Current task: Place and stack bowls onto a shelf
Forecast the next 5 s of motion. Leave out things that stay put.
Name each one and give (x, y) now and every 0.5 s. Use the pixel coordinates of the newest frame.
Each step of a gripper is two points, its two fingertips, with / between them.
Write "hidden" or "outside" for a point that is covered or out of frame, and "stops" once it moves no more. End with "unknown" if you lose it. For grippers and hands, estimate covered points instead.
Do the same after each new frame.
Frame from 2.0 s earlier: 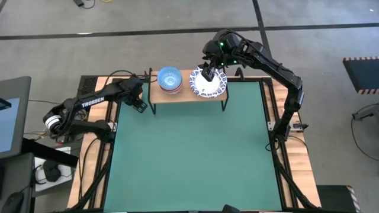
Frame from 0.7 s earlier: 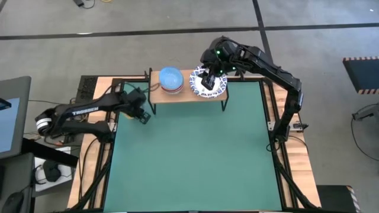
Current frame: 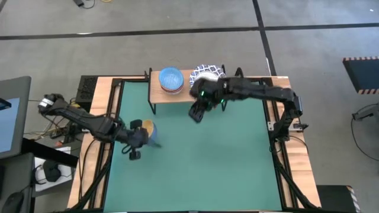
yellow patterned bowl: (149, 131) (157, 138) (164, 145) (171, 149) (176, 150) (177, 147) (176, 128) (175, 72) (174, 75) (173, 78) (172, 79)
robot's left gripper: (148, 142)/(148, 142) (153, 156)/(153, 156) (161, 146)/(160, 146) (163, 153)/(162, 153) (168, 157)/(166, 158) (171, 150)/(168, 154) (155, 134)/(156, 141) (150, 116)/(153, 123) (152, 109)/(156, 115) (155, 111)/(159, 117) (136, 94)/(141, 99)
robot's right gripper: (190, 109)/(195, 103) (178, 140)/(180, 132) (173, 136)/(177, 130) (175, 147)/(179, 140) (181, 146)/(182, 144) (186, 141)/(187, 140) (178, 125)/(178, 124) (184, 64)/(185, 64) (182, 68)/(183, 68) (177, 71)/(182, 67) (179, 69)/(184, 66)

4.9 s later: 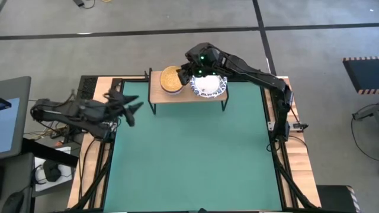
robot's left gripper: (141, 97)/(145, 102) (136, 94)/(140, 99) (137, 93)/(141, 99) (129, 88)/(131, 92) (148, 103)/(148, 103) (138, 101)/(138, 101) (144, 109)/(144, 109) (147, 115)/(147, 115) (143, 114)/(143, 114) (144, 117)/(144, 117) (147, 120)/(147, 120)
robot's right gripper: (177, 70)/(182, 67) (181, 76)/(185, 73) (180, 70)/(184, 67) (184, 76)/(187, 69) (188, 94)/(188, 94) (186, 106)/(186, 106) (202, 107)/(202, 107) (226, 116)/(226, 116) (236, 122)/(236, 122) (240, 124)/(240, 124) (237, 127)/(237, 127)

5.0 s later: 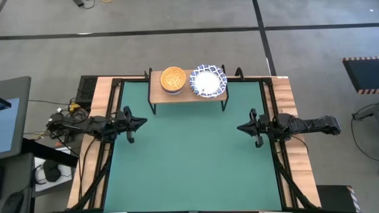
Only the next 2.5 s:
robot's left gripper: (147, 120)/(147, 120) (148, 126)/(148, 126) stops

